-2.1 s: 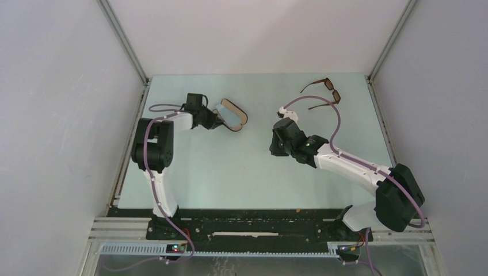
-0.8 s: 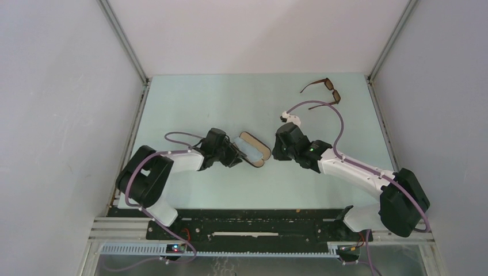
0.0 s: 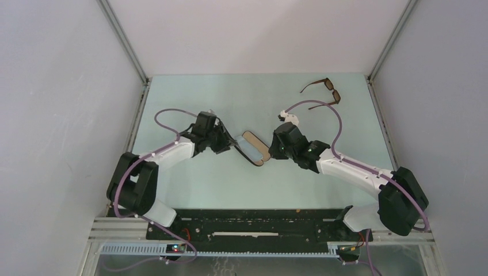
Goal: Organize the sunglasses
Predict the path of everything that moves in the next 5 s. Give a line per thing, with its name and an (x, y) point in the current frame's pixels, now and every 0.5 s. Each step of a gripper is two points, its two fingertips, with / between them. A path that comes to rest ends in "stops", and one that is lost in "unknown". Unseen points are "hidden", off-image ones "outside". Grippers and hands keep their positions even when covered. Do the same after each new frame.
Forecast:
open glasses case with tan lining: (252, 148) (252, 148) (253, 150) (251, 153) (253, 156) stops
robot's left gripper: (230, 147)/(237, 144) (232, 140)/(235, 138) (235, 143)/(235, 143) (235, 155)/(235, 155) stops
robot's right gripper: (270, 151)/(272, 151) (269, 151)/(271, 151) (268, 152)/(271, 152) (259, 158)/(260, 158) (256, 163)/(258, 163) (256, 163)/(259, 163) (258, 168)/(261, 167) (259, 168)/(259, 168) (259, 168)/(260, 167) (254, 165)/(256, 164) (253, 168)/(256, 166)

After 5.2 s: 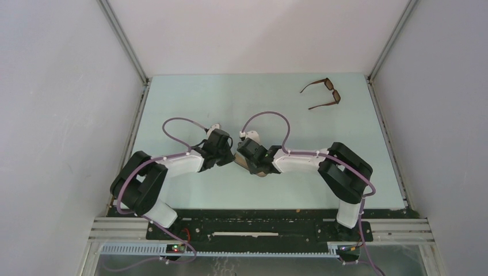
robot's right gripper: (253, 168)/(255, 167) (254, 167)/(254, 167) (257, 170)/(257, 170) (257, 171)/(257, 171) (256, 173)/(256, 173) (255, 169)/(257, 168) (265, 163)/(265, 163) (262, 170)/(262, 170) (260, 164)/(260, 164) (263, 167)/(263, 167) (265, 154)/(265, 154)

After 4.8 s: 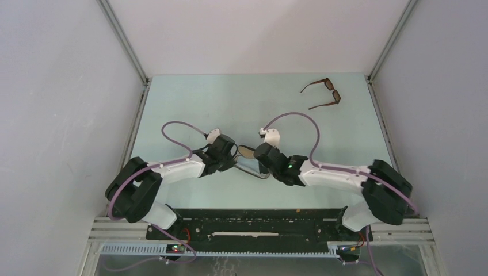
brown sunglasses: (324, 93) (324, 93) (324, 93) (324, 93) (324, 94) (325, 98) (327, 101) (327, 101) (324, 104) (301, 130) (295, 143)
robot's left gripper: (233, 163)/(233, 163) (231, 163)/(234, 162) (226, 156)/(234, 152) (221, 152)/(229, 149) (214, 157)/(222, 155) (212, 158)/(220, 156) (215, 159)/(223, 156) (215, 159)/(224, 157) (216, 159)/(225, 157) (226, 142)/(235, 141) (265, 122)/(274, 121)
robot's right gripper: (262, 161)/(262, 161) (293, 148)/(296, 149) (317, 141)/(327, 145) (322, 105)/(333, 114) (319, 92)/(328, 101) (320, 102)/(328, 110) (327, 103)/(338, 113) (335, 110)/(346, 117) (336, 121)/(336, 121) (318, 145)/(318, 145) (315, 158)/(316, 158)

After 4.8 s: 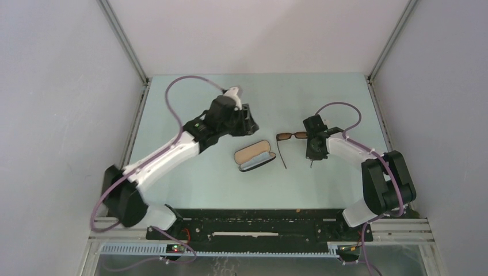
brown sunglasses: (294, 143) (297, 143) (299, 143) (303, 138) (294, 142) (290, 144) (291, 145) (294, 146) (301, 150) stops
robot's left gripper: (249, 128)/(258, 127) (274, 123)/(282, 122) (273, 127)/(280, 127) (273, 131)/(279, 130) (273, 132)/(281, 132) (266, 124)/(272, 123) (273, 133)/(276, 133) (277, 138)/(280, 138) (288, 147)/(291, 147) (287, 153)/(289, 153) (285, 150)/(288, 151)
robot's right gripper: (313, 159)/(313, 159) (314, 155)/(320, 156) (317, 155)/(319, 156) (316, 155)/(316, 155) (313, 156)/(313, 156) (309, 159)/(309, 159) (310, 158)/(310, 158) (310, 156)/(310, 156) (303, 153)/(303, 153) (295, 150)/(297, 152) (308, 146)/(315, 150)

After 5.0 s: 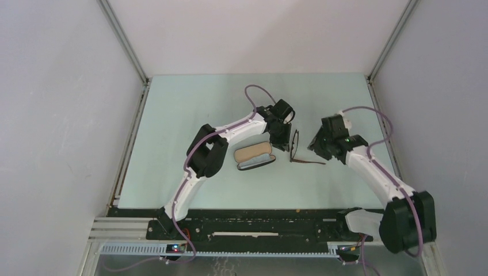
brown sunglasses: (299, 151) (299, 151) (297, 153) (296, 154) (296, 156) (295, 157) (296, 156) (296, 157) (295, 157) (289, 150) (276, 137)
robot's left gripper: (285, 150)/(288, 150) (281, 138)/(285, 138) (282, 141)/(285, 141) (286, 144)/(289, 145) (292, 147)/(296, 147) (291, 149)/(295, 149) (289, 139)/(293, 140) (269, 131)/(273, 131) (262, 133)/(266, 132) (248, 135)/(253, 134) (228, 142)/(233, 141)
robot's right gripper: (309, 148)/(317, 153) (311, 159)/(318, 168) (310, 162)/(313, 166) (309, 160)/(309, 160) (299, 157)/(299, 157) (301, 157)/(308, 160) (296, 149)/(314, 157) (289, 157)/(305, 163) (293, 159)/(298, 161) (289, 154)/(292, 155) (276, 138)/(278, 137)

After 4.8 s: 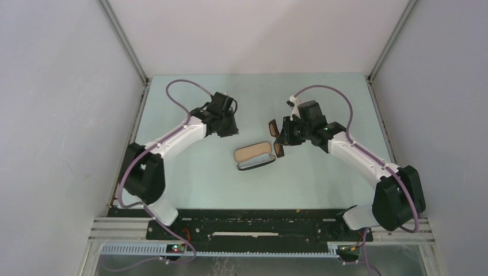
open glasses case with tan lining: (255, 156) (255, 156) (255, 156) (255, 155) (255, 155) (257, 159) (264, 169) (263, 172) stops
light blue cleaning cloth: (255, 160) (255, 160) (255, 160) (256, 160) (256, 160) (255, 163) (259, 171) (259, 176) stops
brown sunglasses: (277, 138) (274, 134) (273, 134) (272, 136) (271, 138) (270, 144) (264, 158) (262, 166) (260, 172) (260, 175) (259, 176)
robot's left gripper: (233, 133)/(238, 132) (228, 166)/(237, 161) (241, 169)/(249, 159) (239, 172)/(244, 163) (242, 169)/(244, 165) (238, 169)/(238, 168) (245, 166)/(246, 165) (245, 168)/(246, 168) (244, 170)/(246, 170) (240, 168)/(246, 167) (242, 164)/(244, 163)
robot's right gripper: (278, 142)/(280, 141) (275, 137)/(277, 136) (275, 137)/(277, 137) (274, 138)/(276, 137) (273, 140)/(275, 140) (271, 147)/(273, 146) (267, 164)/(269, 162) (263, 171)/(265, 170) (262, 175)/(264, 174) stops

